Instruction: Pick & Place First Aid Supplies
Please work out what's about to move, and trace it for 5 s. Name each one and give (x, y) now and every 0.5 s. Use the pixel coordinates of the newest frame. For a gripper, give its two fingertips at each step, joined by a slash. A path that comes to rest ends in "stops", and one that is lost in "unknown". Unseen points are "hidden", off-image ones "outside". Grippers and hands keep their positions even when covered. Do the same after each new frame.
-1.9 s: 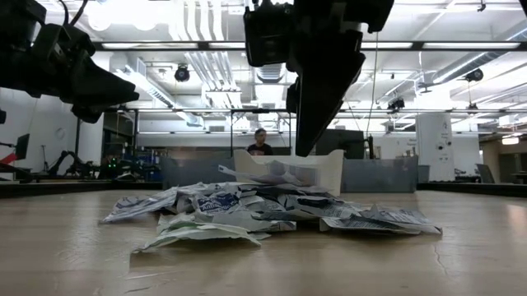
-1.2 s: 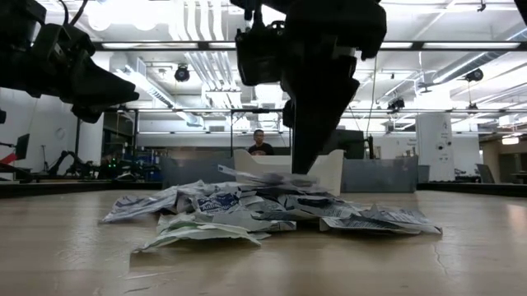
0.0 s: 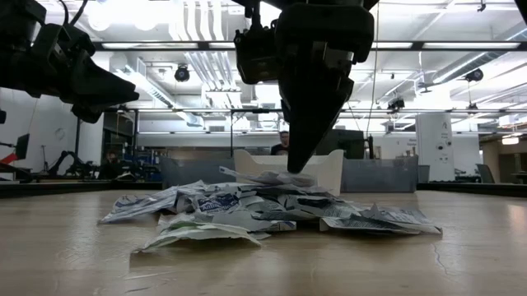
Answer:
small white packet: (288, 179) (289, 181) (289, 184) (294, 186) (301, 183) (293, 153) (268, 99) (252, 62) (274, 93) (285, 125) (285, 144)
white square gauze packet: (253, 177) (251, 176) (250, 176) (250, 174) (258, 176) (265, 179) stops
robot's right gripper: (294, 170)/(294, 170) (291, 153)/(291, 156) (298, 171)/(298, 176) (303, 182)/(303, 182) (310, 179)/(310, 179) (306, 133)/(306, 133) (268, 58)/(268, 58) (262, 56)/(262, 56) (276, 90)/(276, 90) (278, 115)/(278, 115) (282, 148)/(282, 148)

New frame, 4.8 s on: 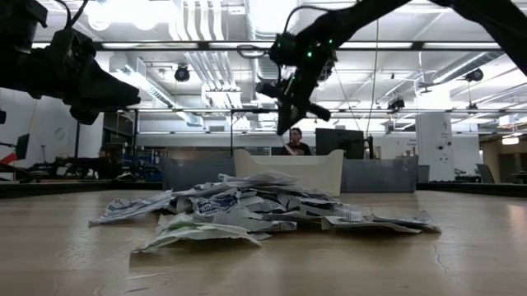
robot's right gripper: (279, 135)/(279, 136) (280, 155)/(280, 155) (277, 160)/(277, 160) (270, 152)/(275, 155) (252, 78)/(253, 85) (252, 96)/(250, 98) (253, 152)/(247, 153) (254, 166)/(246, 167) (255, 168)/(246, 172) (263, 184)/(254, 188) (261, 180)/(254, 185)

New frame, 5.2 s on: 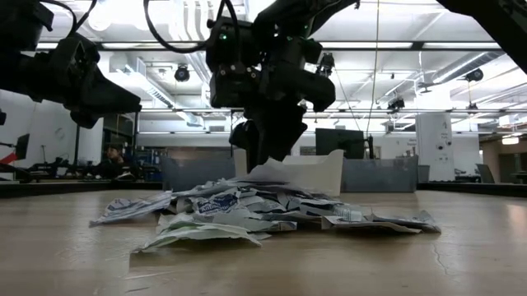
white square gauze packet: (268, 173) (267, 178) (267, 179) (267, 177) (266, 177) (265, 177) (264, 179) (270, 176) (273, 150) (250, 77) (249, 90)
robot's right gripper: (261, 179)/(253, 183) (297, 158)/(285, 166) (301, 167)/(285, 170) (294, 168)/(279, 169) (290, 167)/(275, 166) (293, 179)/(280, 177) (289, 181)/(279, 178) (280, 182)/(278, 180) (291, 136)/(291, 136) (261, 53)/(261, 53) (262, 84)/(262, 84)

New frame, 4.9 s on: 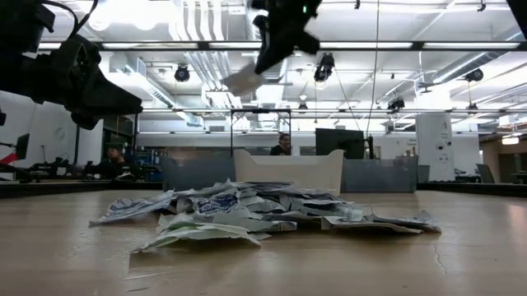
white square gauze packet: (244, 81) (271, 130) (291, 154) hidden hidden hidden hidden hidden hidden hidden hidden
robot's right gripper: (258, 75)/(258, 75) (278, 125)/(278, 125) (293, 150)/(293, 150) (294, 155)/(294, 155) (295, 155)/(292, 154) (289, 116)/(287, 117) (288, 60)/(286, 62) (301, 89)/(300, 91) (315, 141)/(316, 145) (296, 159)/(308, 169) (290, 167)/(308, 176)

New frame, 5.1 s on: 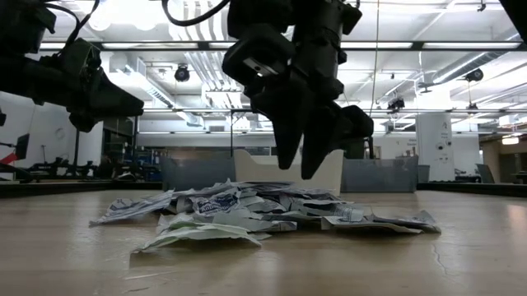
white gauze packet with dark print: (206, 191) (206, 191) (206, 191) (207, 190) (214, 184) (200, 188) (196, 190) (196, 190) (197, 186) (203, 169) (209, 153)
blue-striped white packet: (133, 207) (133, 207) (133, 207) (134, 207) (136, 205) (113, 209) (109, 210) (109, 210) (107, 211) (101, 213) (95, 215)
white packet with blue logo: (217, 202) (217, 202) (217, 202) (217, 202) (217, 202) (203, 204) stops
robot's right gripper: (284, 167)/(303, 176) (286, 178)/(305, 185) (271, 175)/(290, 183) (268, 178)/(287, 185) (267, 189)/(286, 197) (246, 183)/(265, 193) (228, 173)/(247, 184) (226, 178)/(244, 190) (233, 183)/(239, 187) (238, 187)/(238, 187) (231, 133)/(231, 133)

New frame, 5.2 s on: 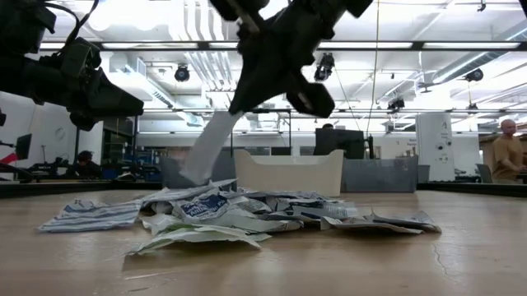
white gauze packet with dark print: (211, 146) (226, 86) (266, 111) (288, 157) (285, 161) (285, 163) (285, 163) (285, 163) (285, 163) (282, 157) (278, 152)
robot's right gripper: (235, 111)/(235, 111) (249, 61)/(249, 61) (283, 56)/(283, 56) (286, 77)/(286, 77) (290, 75)/(290, 76) (295, 83)/(292, 90) (281, 133)/(277, 132) (283, 151)/(279, 148) (285, 165)/(282, 160) (284, 163)/(283, 161) (274, 140)/(274, 140)

